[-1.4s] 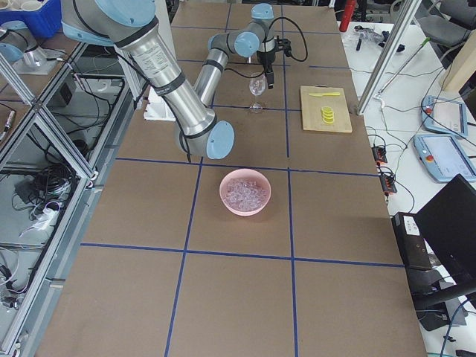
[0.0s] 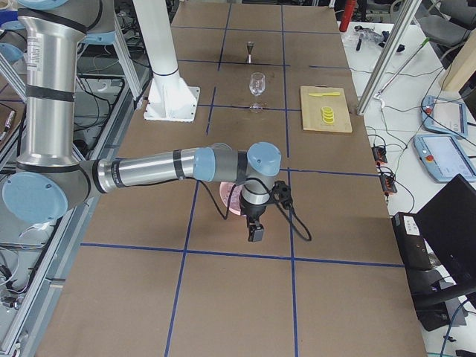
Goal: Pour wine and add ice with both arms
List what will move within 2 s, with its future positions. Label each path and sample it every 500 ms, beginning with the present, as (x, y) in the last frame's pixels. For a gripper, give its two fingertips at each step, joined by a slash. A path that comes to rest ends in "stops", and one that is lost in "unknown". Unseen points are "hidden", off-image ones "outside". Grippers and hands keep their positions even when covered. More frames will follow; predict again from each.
robot's right gripper: (243, 217)/(250, 241) (232, 240)/(236, 266) (235, 237)/(237, 263) stops

